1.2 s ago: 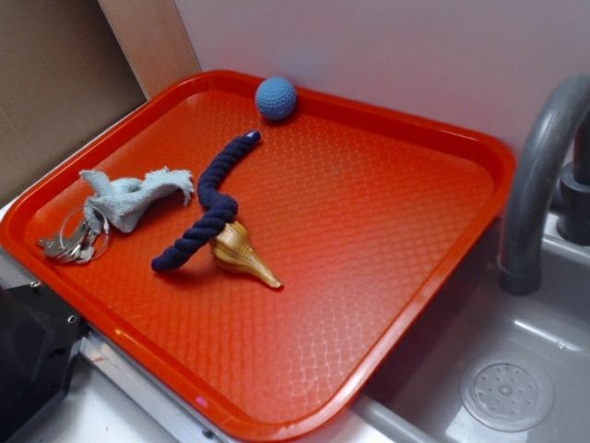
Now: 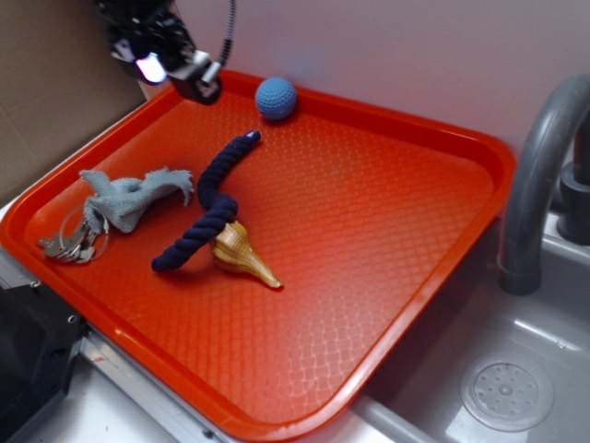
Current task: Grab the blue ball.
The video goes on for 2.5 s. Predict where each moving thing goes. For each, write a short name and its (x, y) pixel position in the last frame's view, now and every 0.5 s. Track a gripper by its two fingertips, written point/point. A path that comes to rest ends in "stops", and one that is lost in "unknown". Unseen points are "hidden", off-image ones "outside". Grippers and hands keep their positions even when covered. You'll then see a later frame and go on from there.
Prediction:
blue dimpled ball: (276, 99) (276, 99) (276, 99) (276, 99) (254, 89) (198, 65)
black robot gripper: (208, 96)/(155, 78) (218, 102)/(164, 83) (241, 109)/(186, 90) (281, 115)/(227, 96) (278, 106)/(232, 89) (223, 80)/(181, 66)

